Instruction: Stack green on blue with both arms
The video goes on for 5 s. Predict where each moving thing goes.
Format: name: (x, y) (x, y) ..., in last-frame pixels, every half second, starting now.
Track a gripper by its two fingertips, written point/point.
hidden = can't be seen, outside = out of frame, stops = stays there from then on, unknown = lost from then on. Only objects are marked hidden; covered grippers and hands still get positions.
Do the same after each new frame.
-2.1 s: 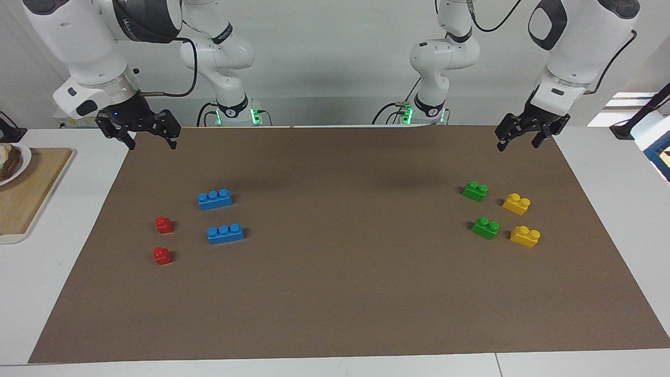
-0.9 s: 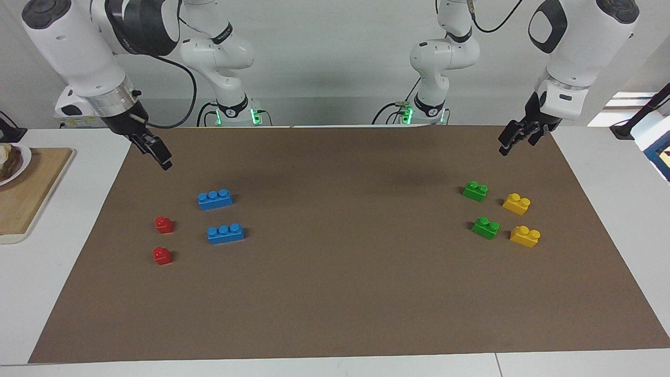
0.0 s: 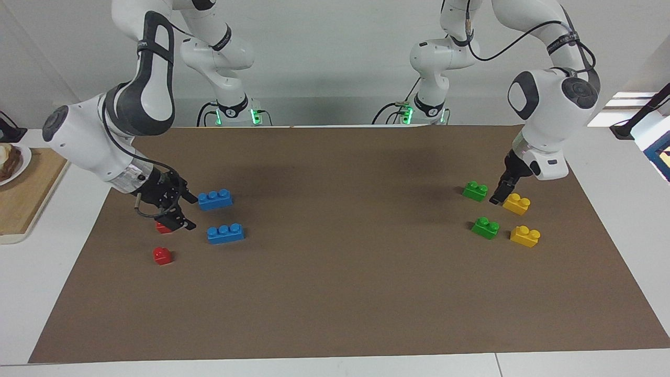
long blue brick: (226, 234) (226, 234) (226, 234) (226, 234) (226, 233) (228, 231) (233, 232) (270, 224) (345, 211) (348, 216) (347, 222)
green brick: (485, 227) (485, 227) (485, 227) (485, 227) (485, 227) (485, 227) (485, 227) (479, 221) (447, 206) (415, 200) (379, 192)
robot's left gripper: (495, 201)/(505, 180) (497, 222)/(503, 200) (500, 234)/(504, 212) (494, 242)/(498, 219) (488, 239)/(492, 216) (489, 237)/(491, 225) (490, 237)/(491, 228) (490, 227)/(489, 218) (458, 216)/(456, 206) (414, 208)/(412, 198) (385, 202)/(384, 193)
robot's right gripper: (195, 202)/(194, 227) (209, 216)/(210, 240) (210, 219)/(213, 242) (211, 220)/(214, 243) (214, 222)/(217, 244) (219, 230)/(220, 239) (223, 230)/(224, 240) (278, 217)/(279, 227) (338, 207)/(339, 217) (336, 215)/(336, 224) (339, 218)/(340, 227)

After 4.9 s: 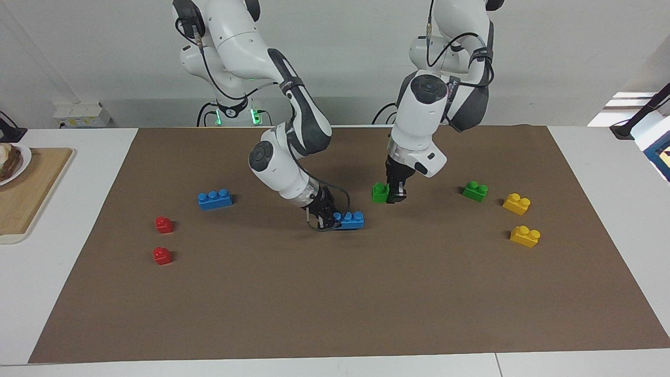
green brick: (382, 193) (364, 192) (359, 201) (356, 207) (354, 212) (352, 214) stops
robot's left gripper: (391, 203)/(389, 194) (370, 203)/(368, 194) (365, 212)/(364, 203) (363, 220)/(362, 210) (362, 222)/(361, 213) (358, 223)/(356, 214) (358, 228)/(357, 219) (361, 231)/(360, 218) (386, 220)/(383, 195) (431, 222)/(428, 196) (473, 220)/(475, 195)
robot's right gripper: (339, 217)/(340, 226) (338, 220)/(338, 230) (338, 221)/(338, 230) (338, 221)/(338, 231) (338, 221)/(338, 231) (338, 221)/(338, 230) (338, 221)/(338, 230) (338, 221)/(338, 230) (333, 220)/(333, 235) (325, 218)/(324, 241) (301, 210)/(306, 234)

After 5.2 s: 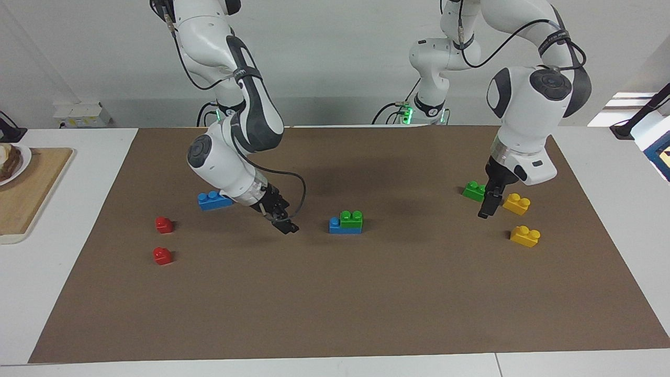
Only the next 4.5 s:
robot's left gripper: (483, 216)/(489, 192) (501, 195)/(525, 180) (501, 173)/(533, 167) (495, 155)/(528, 152) (495, 158)/(527, 155) (493, 159)/(524, 156) (496, 155)/(527, 152) stops
robot's right gripper: (288, 208)/(297, 230) (242, 200)/(259, 216) (207, 183)/(236, 188) (170, 157)/(205, 156) (145, 151)/(180, 149) (141, 143)/(176, 141) (135, 142)/(172, 142) (131, 144)/(168, 144) stops

